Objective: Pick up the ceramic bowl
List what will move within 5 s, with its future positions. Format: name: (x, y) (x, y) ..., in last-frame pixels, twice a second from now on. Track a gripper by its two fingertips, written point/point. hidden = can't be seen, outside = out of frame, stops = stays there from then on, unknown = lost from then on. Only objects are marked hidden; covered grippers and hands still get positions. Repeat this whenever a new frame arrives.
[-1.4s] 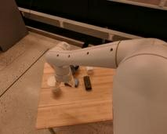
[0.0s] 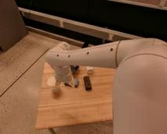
robot's right gripper: (58, 89)/(74, 87) (58, 89)/(74, 87) (56, 83)/(71, 80) (51, 74)/(65, 69) (51, 73)/(66, 68) (65, 68)/(79, 66) (69, 67)/(82, 65) (76, 66)/(89, 66) (79, 65)/(91, 66) (72, 67)/(84, 67) (75, 72)/(79, 72)

